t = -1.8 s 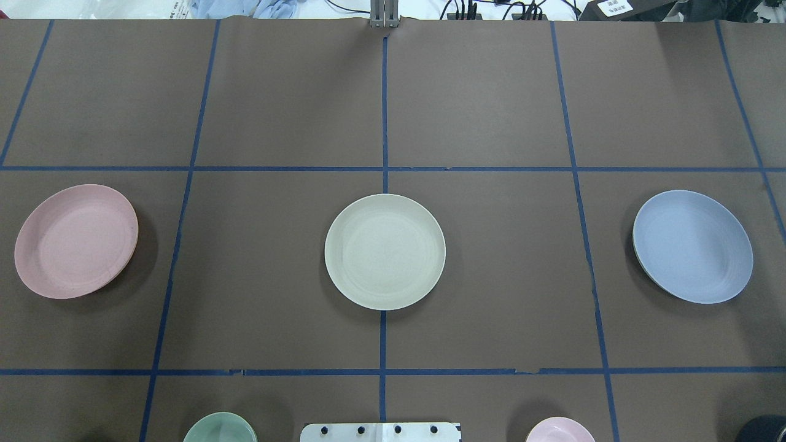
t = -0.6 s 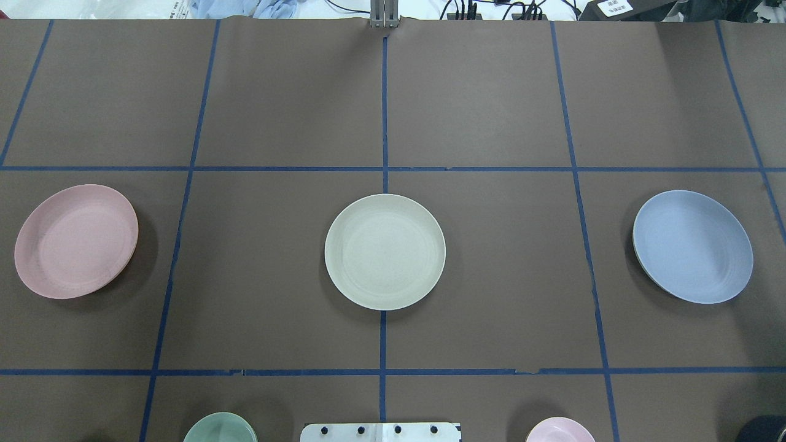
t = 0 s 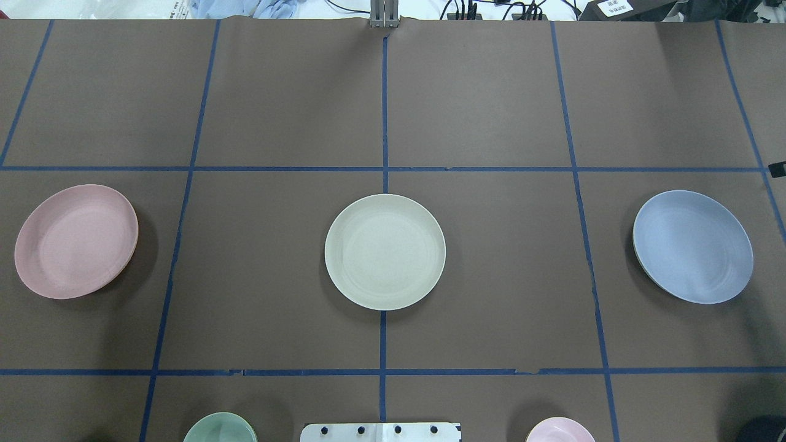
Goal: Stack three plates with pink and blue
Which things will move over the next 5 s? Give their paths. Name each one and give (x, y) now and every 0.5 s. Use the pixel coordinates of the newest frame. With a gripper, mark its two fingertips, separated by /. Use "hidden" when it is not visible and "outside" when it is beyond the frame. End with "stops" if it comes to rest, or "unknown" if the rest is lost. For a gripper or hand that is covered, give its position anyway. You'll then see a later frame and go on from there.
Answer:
pink plate: (76, 241) (76, 241) (76, 241) (78, 242) (83, 242) (109, 239) (190, 232) (296, 223) (355, 228) (377, 239) (383, 248)
robot's left gripper: outside outside outside/(33, 220) (26, 228)/(39, 230) (35, 229)/(36, 230) (55, 225)/(56, 226) (125, 187)/(127, 187) (241, 202)/(242, 202) (299, 229)/(301, 228) (314, 236)/(316, 236) (304, 241)/(330, 237)
robot's right gripper: (764, 173)/outside (734, 178)/(772, 166) stops

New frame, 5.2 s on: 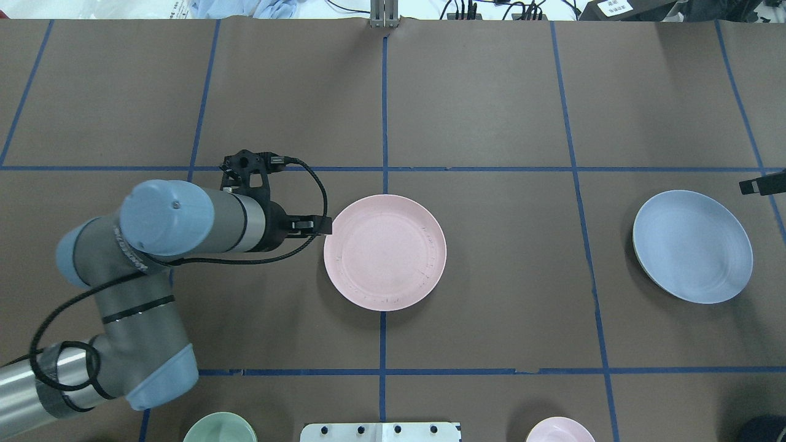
blue plate: (693, 247) (693, 247) (693, 247) (693, 247) (681, 243) (621, 218) (498, 174) (394, 211) (389, 243) (388, 254) (384, 250)
robot's left gripper: (285, 231)/(323, 229) (213, 211)/(258, 218) (208, 211)/(253, 218) (208, 211)/(253, 218) (207, 210)/(252, 217) (155, 182)/(199, 197) (5, 140)/(49, 168) outside outside outside outside
robot's right gripper: (735, 190)/(773, 179) (721, 222)/(758, 215) (724, 240)/(756, 235) (726, 239)/(745, 237) (725, 237)/(727, 237) (673, 203)/(674, 203) (555, 159)/(557, 159) (455, 205)/(457, 205) (448, 234)/(450, 234) (437, 247)/(453, 247) (435, 226)/(482, 226)

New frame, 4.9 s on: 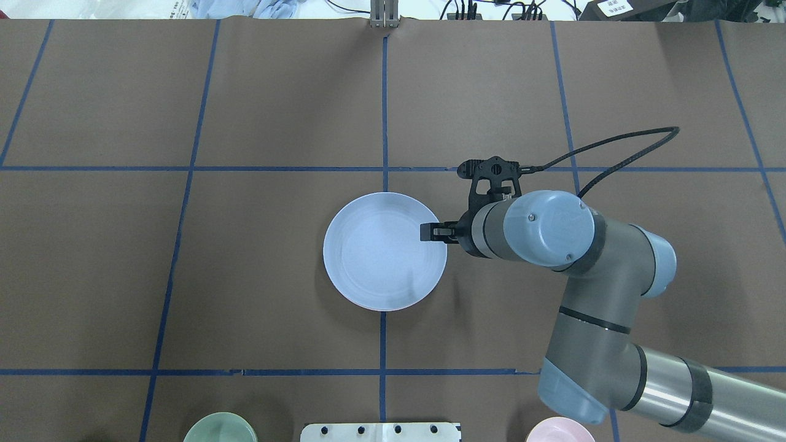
robot's right gripper: (432, 233)/(474, 233) (504, 173)/(551, 166) (647, 144)/(690, 128) (768, 173)/outside outside outside stops

